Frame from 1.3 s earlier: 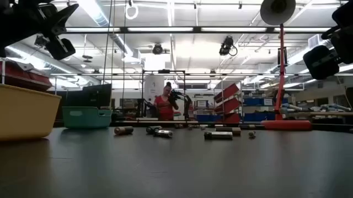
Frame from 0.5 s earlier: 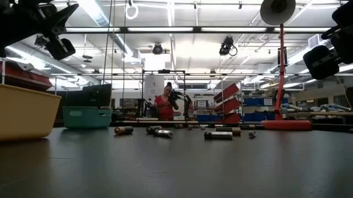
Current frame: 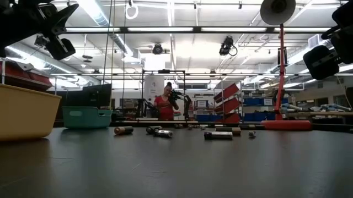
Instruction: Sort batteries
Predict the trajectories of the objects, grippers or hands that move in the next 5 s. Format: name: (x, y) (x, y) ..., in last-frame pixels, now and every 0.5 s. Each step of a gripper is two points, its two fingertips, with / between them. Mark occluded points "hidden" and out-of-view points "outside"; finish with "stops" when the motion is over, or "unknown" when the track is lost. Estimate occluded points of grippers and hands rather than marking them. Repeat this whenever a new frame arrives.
robot's left gripper: (76, 4)/outside (76, 4)/outside (76, 4)/outside (94, 35)/(93, 26) (93, 34)/(92, 26) (84, 13)/(81, 4) (83, 24)/(81, 16) (82, 28)/(80, 19) (83, 22)/(81, 14) outside outside
robot's right gripper: (344, 33)/(340, 36) (344, 33)/(340, 36) (344, 33)/(340, 36) (344, 33)/(340, 36) (344, 33)/(340, 36) (312, 38)/(310, 39) (280, 16)/(279, 18) (275, 23)/(274, 25) (274, 28)/(274, 30) outside outside

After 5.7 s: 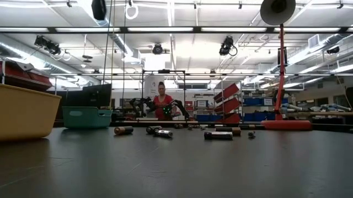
copper and black battery: (124, 130) (124, 130) (124, 130) (124, 130) (124, 130) (120, 130) (113, 120) (105, 93) hidden hidden hidden
robot's left gripper: outside (137, 42)/(139, 36) (125, 98)/(135, 91) (116, 114)/(129, 112) (118, 133)/(131, 133) (125, 141)/(127, 141) (112, 124)/(114, 124) (95, 63)/(97, 60) outside outside outside/(2, 51)
robot's right gripper: outside outside outside/(220, 11) outside/(218, 9) outside/(216, 4) outside/(216, 2) outside/(216, 3) outside/(217, 4) outside/(215, 6) outside/(214, 2) outside/(215, 2)

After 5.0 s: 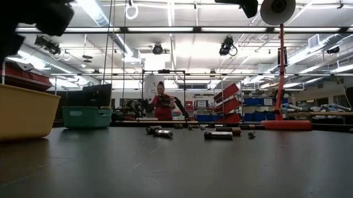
copper and black battery: (153, 130) (153, 130) (153, 130) (153, 130) (152, 130) (145, 109) (62, 63) hidden hidden hidden hidden
robot's left gripper: outside/(2, 51) (114, 84)/(124, 77) (147, 114)/(158, 109) (151, 126)/(161, 125) (153, 140)/(155, 140) (150, 120)/(152, 120) (64, 53)/(63, 50) outside (20, 74)/(13, 57) (129, 88)/(139, 81) (153, 111)/(166, 105)
robot's right gripper: outside/(215, 2) outside/(215, 5) outside/(215, 3) outside/(215, 4) outside/(215, 2) outside/(217, 1) (217, 2)/(218, 10) (214, 7)/(216, 15) (224, 23)/(224, 33) (219, 27)/(220, 35) (221, 25)/(221, 32)

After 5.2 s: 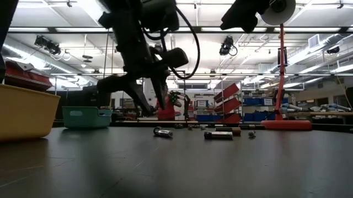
copper and black battery: (158, 131) (157, 131) (154, 131) (107, 96) (60, 61) (32, 40) hidden hidden hidden hidden hidden
robot's left gripper: (150, 114)/(163, 109) (154, 128)/(169, 125) (148, 140)/(158, 140) (148, 133)/(150, 133) (128, 82)/(129, 81) outside outside (3, 59)/outside (157, 78)/(160, 72) (165, 110)/(160, 109) (165, 138)/(160, 138)
robot's right gripper: (223, 21)/(222, 29) (228, 8)/(226, 16) (231, 2)/(229, 11) (232, 3)/(231, 12) (230, 8)/(230, 16) (222, 6)/(223, 13) (216, 12)/(219, 19) (216, 14)/(218, 20) (212, 13)/(214, 20) (229, 5)/(231, 14) (230, 2)/(233, 12)

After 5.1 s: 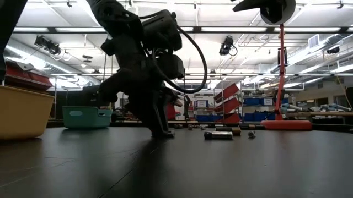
silver and black battery: (165, 134) (151, 120) (115, 102) hidden hidden hidden hidden hidden hidden hidden hidden
silver and black battery: (218, 135) (218, 135) (218, 135) (218, 135) (218, 135) (218, 135) (218, 135) (214, 135) (203, 133) (195, 130) (192, 130)
robot's left gripper: (162, 142)/(158, 143) (156, 126)/(155, 126) (109, 96)/(109, 96) (82, 107)/(83, 107) (121, 85)/(125, 82) (181, 78)/(179, 69) (226, 105)/(228, 101) (205, 144)/(205, 144) (187, 130)/(187, 130) (146, 103)/(146, 103) (171, 93)/(175, 88)
robot's right gripper: (230, 2)/(233, 12) (231, 7)/(234, 16) (230, 8)/(233, 16) (227, 3)/(230, 12) (227, 3)/(230, 12) (226, 5)/(229, 13) (227, 3)/(230, 12) (227, 2)/(230, 11) (227, 4)/(230, 12) (227, 2)/(230, 11) (237, 38)/(239, 44)

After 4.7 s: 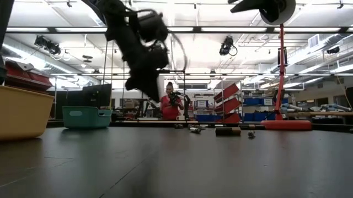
silver and black battery: (252, 134) (252, 134) (252, 134) (253, 134) (254, 134) (255, 134) (225, 88) (196, 42) (181, 14) (176, 25) (136, 54)
robot's left gripper: (159, 102)/(161, 100) (170, 93)/(174, 88) (153, 92)/(157, 88) (123, 91)/(125, 89) (114, 82)/(117, 79) (121, 77)/(124, 74) (135, 66)/(138, 62) (180, 39)/(184, 27) (196, 33)/(202, 20) (197, 29)/(198, 26) (119, 70)/(120, 69)
robot's right gripper: (228, 6)/(231, 14) (243, 63)/(243, 68) (267, 107)/(257, 109) (257, 123)/(247, 123) (258, 141)/(248, 139) (252, 138)/(251, 138) (218, 109)/(217, 110) (186, 24)/(186, 25) (186, 13)/(186, 14) (188, 14)/(189, 23) (206, 4)/(209, 15)

